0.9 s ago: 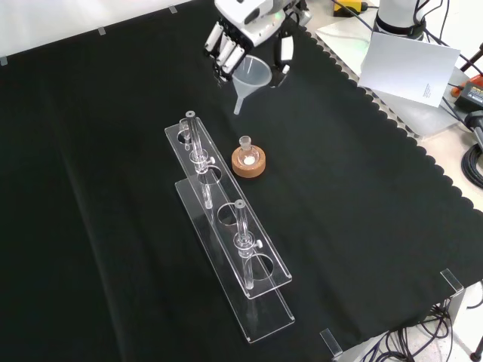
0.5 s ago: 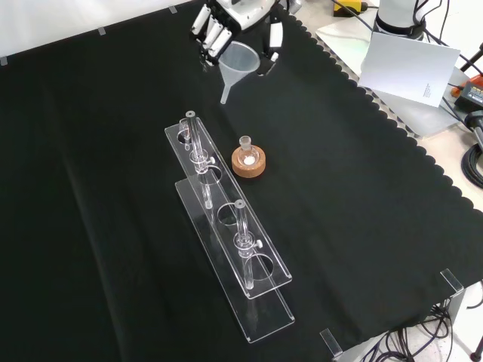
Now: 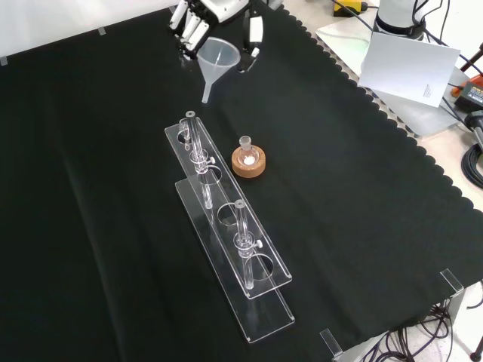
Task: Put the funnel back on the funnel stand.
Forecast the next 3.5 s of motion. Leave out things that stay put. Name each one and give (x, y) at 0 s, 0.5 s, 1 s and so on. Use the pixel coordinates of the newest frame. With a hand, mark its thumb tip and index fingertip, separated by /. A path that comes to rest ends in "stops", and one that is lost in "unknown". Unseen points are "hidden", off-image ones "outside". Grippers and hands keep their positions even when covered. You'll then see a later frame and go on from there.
translucent plastic funnel: (217, 62) (198, 79) (189, 93) (188, 100) (187, 108) (185, 116) (184, 124) (183, 126)
five-fingered robot hand: (241, 71)/(188, 61) (224, 89)/(169, 82) (215, 101)/(160, 98) (214, 108)/(161, 105) (214, 111)/(157, 111) (213, 115)/(151, 116) (212, 118)/(145, 122) (221, 98)/(151, 94)

